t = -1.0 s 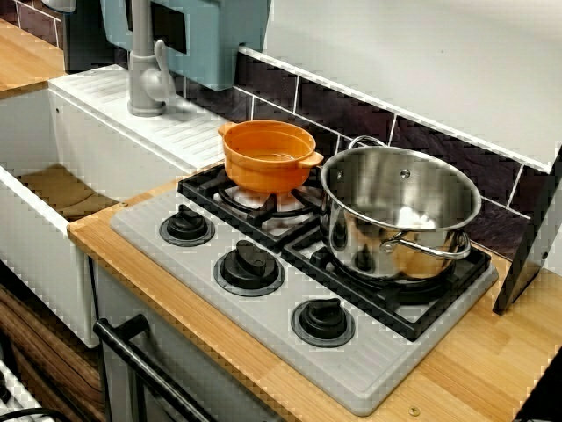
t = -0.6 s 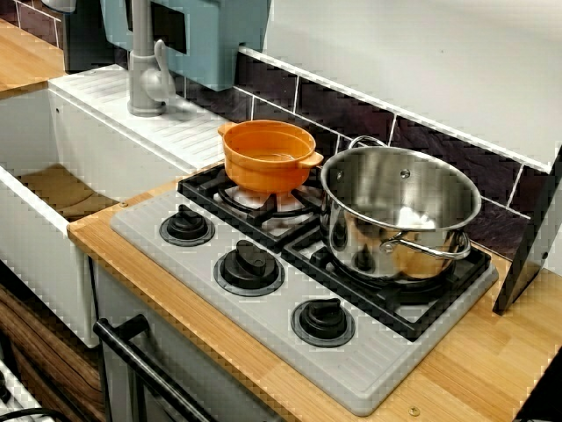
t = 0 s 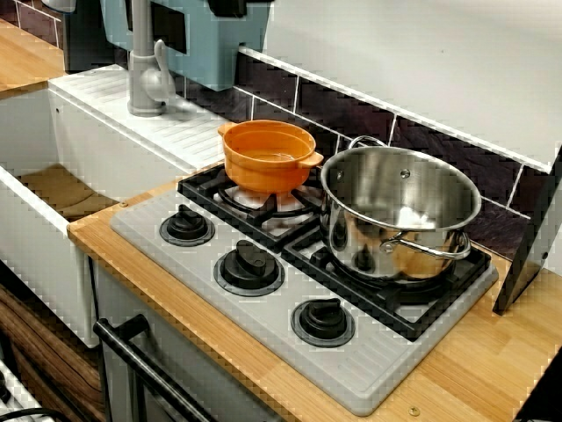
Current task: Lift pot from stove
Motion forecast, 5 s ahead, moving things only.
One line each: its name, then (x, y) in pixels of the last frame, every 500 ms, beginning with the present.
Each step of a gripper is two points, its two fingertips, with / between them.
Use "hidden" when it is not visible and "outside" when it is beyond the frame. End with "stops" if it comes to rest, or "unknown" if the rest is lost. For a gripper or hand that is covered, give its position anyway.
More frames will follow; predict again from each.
orange pot: (270, 156) (270, 156) (270, 156) (270, 156) (270, 156) (264, 157) (251, 159) (243, 149) (243, 132) (243, 110) (245, 85)
robot gripper: (230, 17)/(261, 2) (235, 67)/(268, 47) (231, 115)/(264, 95) (212, 159)/(245, 140) (208, 171)/(240, 150) (209, 183)/(237, 162) (213, 193)/(232, 177) (216, 180)/(228, 171) (215, 161)/(227, 152) (215, 139)/(227, 130) (215, 114)/(228, 106)

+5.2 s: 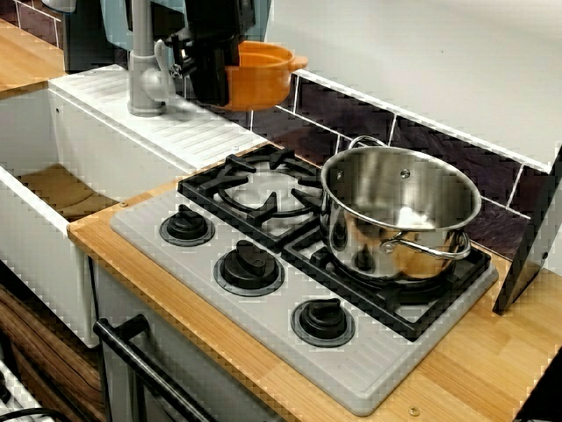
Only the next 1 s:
orange pot: (246, 76) (249, 51) (253, 19)
robot gripper: (215, 105)/(228, 96) (217, 80)/(231, 72) (220, 48)/(234, 40)

